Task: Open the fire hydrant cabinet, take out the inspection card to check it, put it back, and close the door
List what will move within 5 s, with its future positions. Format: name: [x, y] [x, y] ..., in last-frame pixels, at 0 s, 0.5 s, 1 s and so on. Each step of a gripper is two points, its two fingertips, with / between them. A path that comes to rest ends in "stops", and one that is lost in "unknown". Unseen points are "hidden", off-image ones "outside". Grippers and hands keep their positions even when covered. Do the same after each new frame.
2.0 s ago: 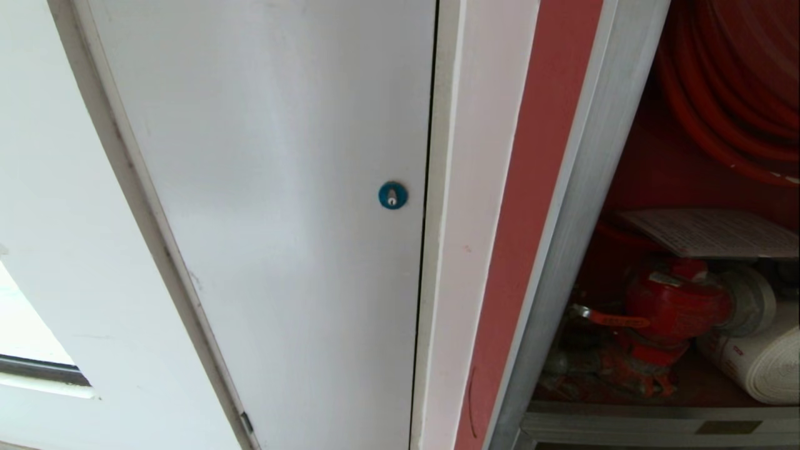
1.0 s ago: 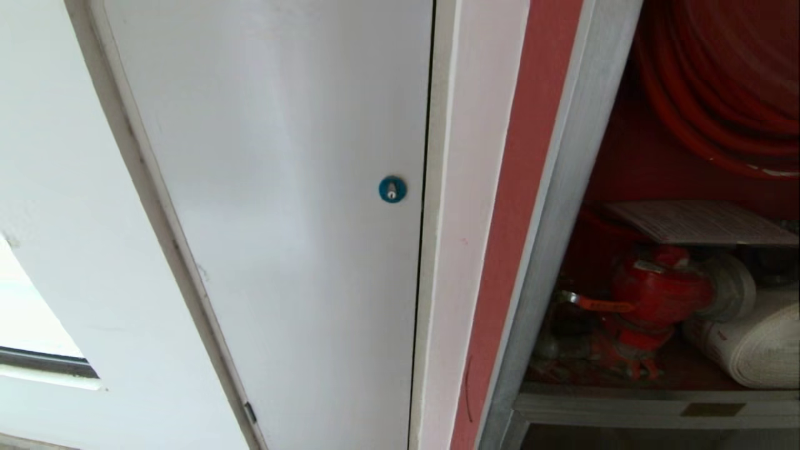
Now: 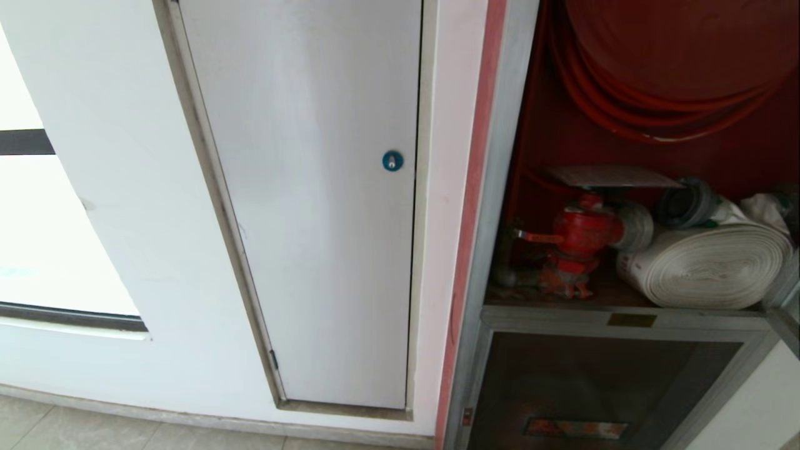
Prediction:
frosted glass cabinet door with aluminium frame: [789, 307] [776, 271] [765, 244] [761, 235] stops

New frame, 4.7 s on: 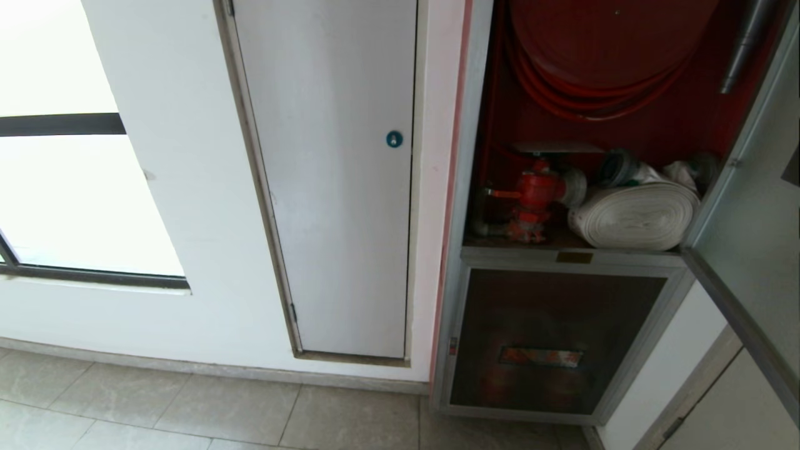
frosted glass cabinet door with aluminium frame: [761, 235] [761, 235] [758, 239] [752, 239] [742, 229] [727, 198] [691, 174] [659, 146] [639, 136] [634, 134] [631, 133]
robot's right gripper: outside outside outside outside outside [790, 201]/[791, 201] [682, 180]/[683, 180] [611, 152]/[612, 152] [580, 145]/[581, 146] [569, 148]/[570, 148] [568, 153]/[569, 153]

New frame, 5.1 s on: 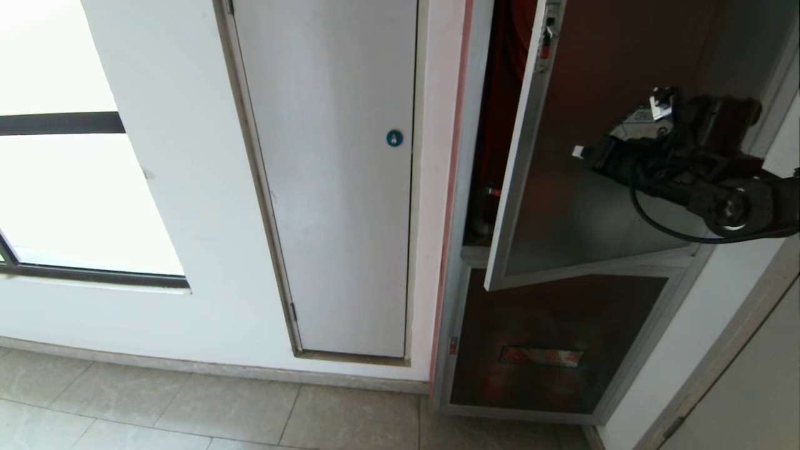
robot's right gripper: [573, 152]/[574, 152] [600, 159]/[601, 160] [707, 189]/[708, 189] [695, 235]/[695, 234] outside outside outside stops

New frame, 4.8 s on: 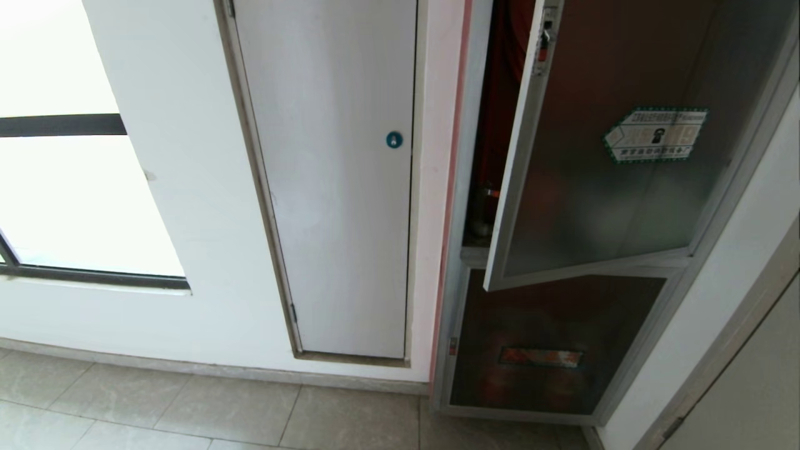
frosted glass cabinet door with aluminium frame: [629, 134] [629, 134] [649, 139] [673, 159] [699, 239] [725, 323] [749, 384] [761, 405] [761, 405] [753, 385] [734, 330]
robot's right gripper: outside outside outside outside outside outside outside outside outside outside [714, 354]/[714, 352]

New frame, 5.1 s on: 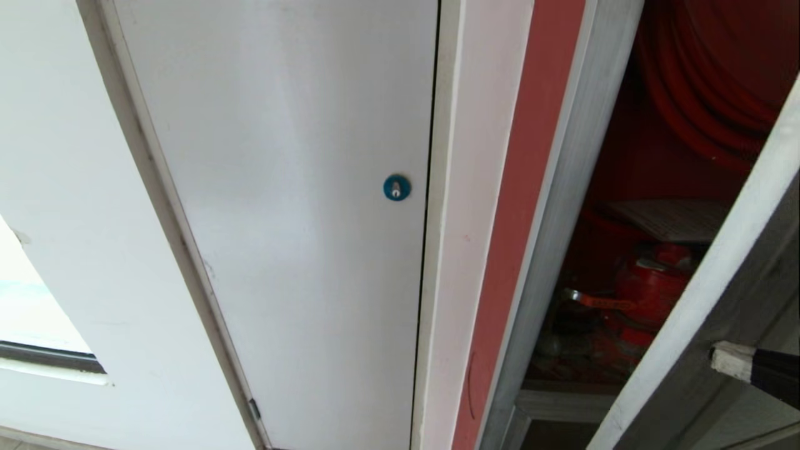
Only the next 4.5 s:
frosted glass cabinet door with aluminium frame: [731, 323] [704, 253] [688, 230] [679, 226] stops
robot's right gripper: [704, 344]/[705, 343] [644, 285]/[645, 284] [608, 259]/[609, 258] [599, 254]/[599, 254] [603, 255]/[604, 254] [627, 251]/[628, 250] [673, 175]/[674, 174] [693, 67]/[694, 67] outside outside

